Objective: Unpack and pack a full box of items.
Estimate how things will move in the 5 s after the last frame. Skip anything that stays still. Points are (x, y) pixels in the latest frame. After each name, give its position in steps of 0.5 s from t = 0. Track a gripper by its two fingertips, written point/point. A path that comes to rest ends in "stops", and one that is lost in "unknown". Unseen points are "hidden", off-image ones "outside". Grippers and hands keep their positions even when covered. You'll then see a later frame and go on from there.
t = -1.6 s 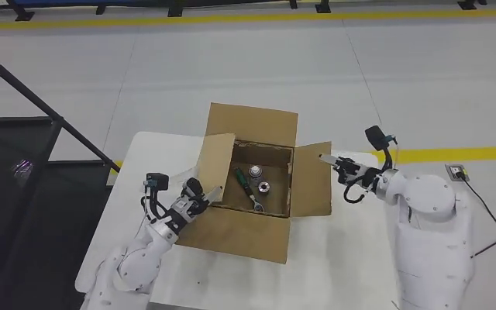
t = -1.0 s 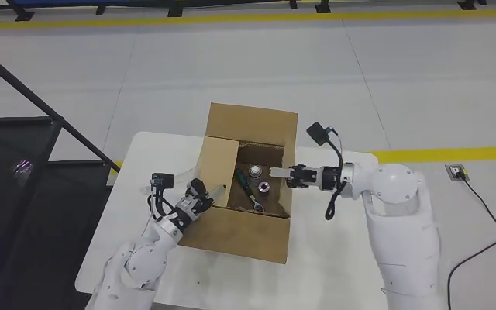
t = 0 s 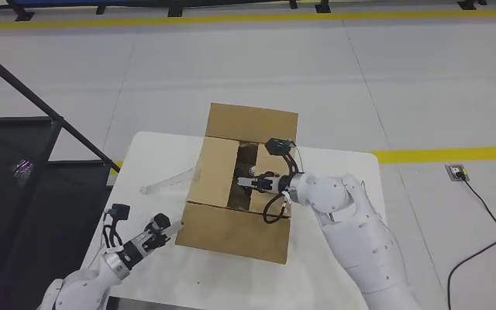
brown cardboard box: (241, 182) (242, 179) (242, 175) (243, 172) (243, 172) (242, 176) (241, 182) stops
robot's left gripper: (165, 218)/(182, 224) (182, 236)/(192, 252) (187, 230)/(184, 247) (198, 200)/(199, 211) (200, 182)/(209, 180) (201, 178)/(215, 175) (205, 178)/(226, 177) (208, 179)/(231, 180) (177, 166)/(195, 162) (117, 170)/(124, 154) (147, 198)/(148, 176)
robot's right gripper: (237, 181)/(268, 179) (239, 170)/(268, 170) (248, 161)/(275, 165) (288, 114)/(307, 136) (280, 111)/(293, 135) (301, 105)/(298, 127) (285, 132)/(290, 150) (266, 150)/(280, 169) (267, 158)/(280, 175) stops

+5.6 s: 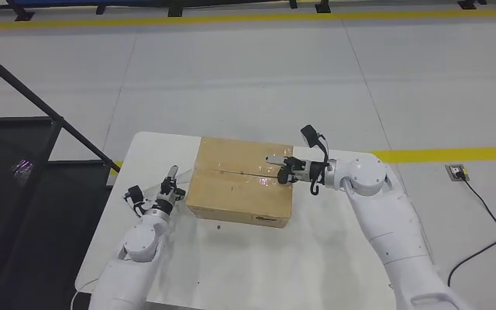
clear packing tape strip: (166, 183) (155, 171) (155, 155) (163, 144) (200, 152) (237, 168) (237, 170) (238, 172) stops
robot's left gripper: (178, 191)/(174, 165) (163, 170)/(150, 147) (155, 153)/(149, 135) (172, 148)/(174, 134) (191, 148)/(201, 138) (210, 151)/(228, 146) (203, 143)/(212, 136) (160, 150)/(159, 135) (165, 159)/(166, 142) (171, 164)/(173, 147) (183, 172)/(188, 155)
robot's right gripper: (267, 157)/(280, 175) (267, 157)/(280, 175) (267, 157)/(280, 175) (268, 155)/(280, 172) (287, 152)/(294, 165) (289, 155)/(297, 169) (277, 167)/(289, 170) (248, 168)/(267, 173) (234, 161)/(257, 172) (235, 156)/(254, 168) (231, 166)/(253, 174)

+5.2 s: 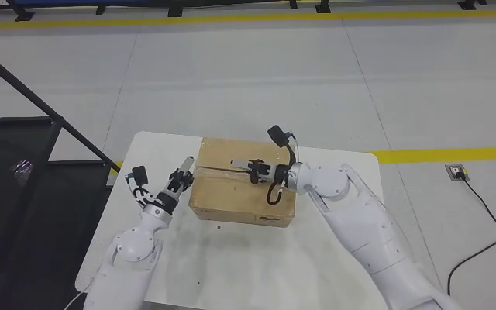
robot's left gripper: (187, 174)/(191, 157) (193, 180)/(196, 164) (165, 184)/(161, 167) (157, 189)/(150, 170) (158, 189)/(150, 170) (164, 187)/(158, 168) (169, 186)/(164, 168) (174, 185)/(171, 167) (174, 184)/(171, 166) (169, 178)/(164, 160) (165, 175)/(158, 157)
robot's right gripper: (231, 162)/(253, 173) (221, 158)/(243, 175) (200, 155)/(224, 174) (185, 156)/(205, 177) (180, 159)/(205, 177) (199, 161)/(222, 177) (219, 159)/(239, 175) (244, 162)/(265, 178) (268, 155)/(285, 176) (300, 146)/(308, 168) (308, 147)/(314, 167)

